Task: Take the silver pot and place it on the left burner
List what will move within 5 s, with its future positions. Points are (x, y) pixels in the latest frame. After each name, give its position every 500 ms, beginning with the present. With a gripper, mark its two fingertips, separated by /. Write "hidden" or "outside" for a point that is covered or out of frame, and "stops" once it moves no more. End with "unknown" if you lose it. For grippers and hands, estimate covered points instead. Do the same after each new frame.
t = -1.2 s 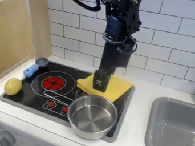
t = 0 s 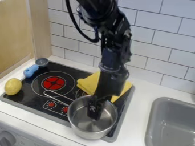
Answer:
silver pot: (92, 116) (92, 119) (92, 121) (95, 113) (85, 93) (71, 78) (60, 72) (61, 74) (62, 77) (62, 78) (62, 79)
yellow lemon: (13, 87) (13, 87) (13, 87) (13, 87) (13, 87) (13, 87) (13, 87) (13, 87) (13, 87) (9, 85) (3, 83)
black robot gripper: (93, 118)/(104, 107) (98, 116)/(103, 110) (100, 114)/(102, 112) (102, 105)/(104, 103) (88, 84)/(88, 82) (70, 70)/(69, 68) (58, 65)/(56, 64) (57, 68)/(55, 67) (58, 71)/(56, 70) (59, 72)/(54, 69) (60, 73)/(51, 67)

